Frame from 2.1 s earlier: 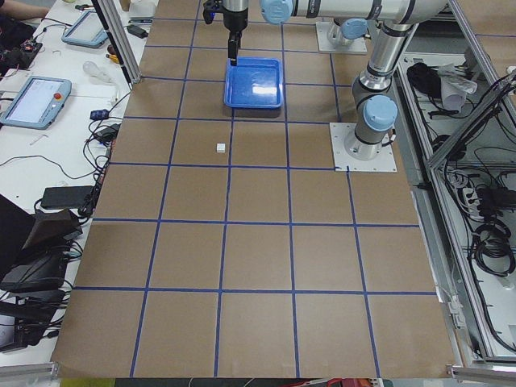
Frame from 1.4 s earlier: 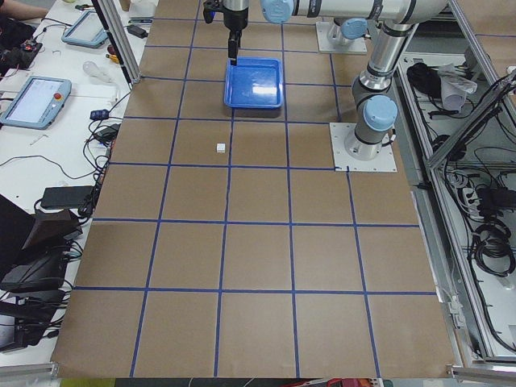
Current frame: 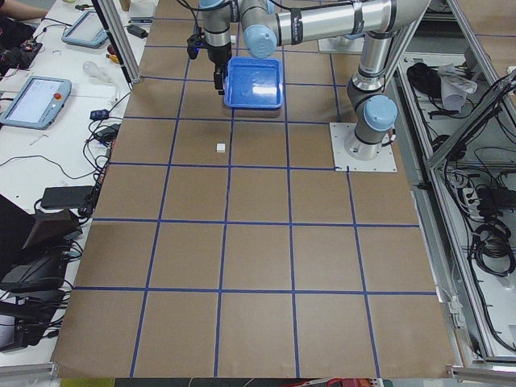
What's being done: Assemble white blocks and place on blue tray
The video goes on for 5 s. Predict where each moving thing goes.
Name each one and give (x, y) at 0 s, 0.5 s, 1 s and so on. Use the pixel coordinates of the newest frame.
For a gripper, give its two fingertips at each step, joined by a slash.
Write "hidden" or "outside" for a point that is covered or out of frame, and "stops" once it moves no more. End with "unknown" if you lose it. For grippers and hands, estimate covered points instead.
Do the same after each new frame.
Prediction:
white block: (221, 148) (221, 148) (221, 148) (221, 148) (221, 148) (221, 148) (220, 145) (222, 130) (234, 102) (245, 75) (250, 77)
left gripper: (221, 94)/(221, 85) (219, 116)/(220, 107) (218, 138)/(218, 129) (217, 151)/(218, 142) (217, 155)/(219, 146) (218, 156)/(220, 148) (218, 152)/(219, 145) (220, 136)/(221, 130) (232, 108)/(233, 102) (244, 80)/(244, 75) (248, 82)/(249, 77)
right gripper: outside outside outside outside outside outside (225, 21)/(241, 24) (224, 30)/(239, 34) (225, 35)/(239, 38) (225, 39)/(239, 41) (227, 39)/(237, 41)

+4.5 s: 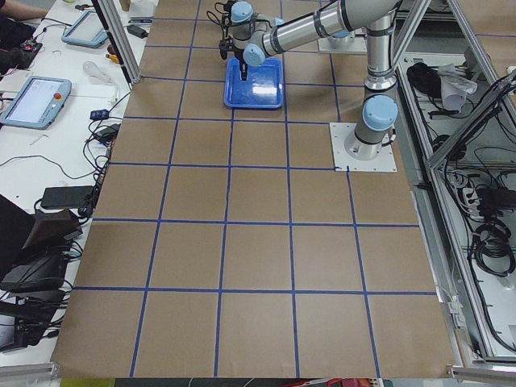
white block: (245, 75) (249, 77) (252, 79) (252, 81) (251, 83) (248, 86) hidden hidden hidden hidden hidden
left gripper: (244, 80)/(244, 75) (248, 82)/(249, 77) (252, 84)/(252, 79) (252, 86)/(252, 81) (250, 88)/(251, 83) (247, 92)/(248, 86) (247, 91)/(248, 86) (249, 90)/(249, 84) stops
right gripper: (225, 39)/(239, 41) (227, 39)/(238, 41) (229, 38)/(236, 40) (230, 37)/(237, 38) (235, 44)/(242, 45) (243, 56)/(250, 57) (246, 64)/(253, 65) (247, 70)/(254, 71) (248, 75)/(255, 77) (248, 76)/(255, 78) (246, 72)/(255, 74)

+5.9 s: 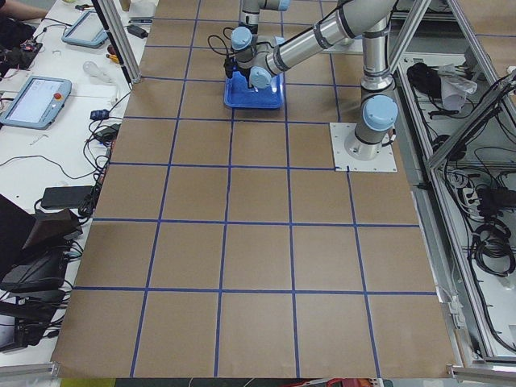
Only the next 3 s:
left gripper: (251, 88)/(252, 82) (251, 89)/(252, 84) (251, 90)/(252, 83) (249, 89)/(250, 81) (242, 85)/(242, 78) (233, 79)/(234, 72) (225, 70)/(225, 63)
right gripper: (243, 61)/(256, 64) (228, 35)/(245, 39) outside outside outside outside outside

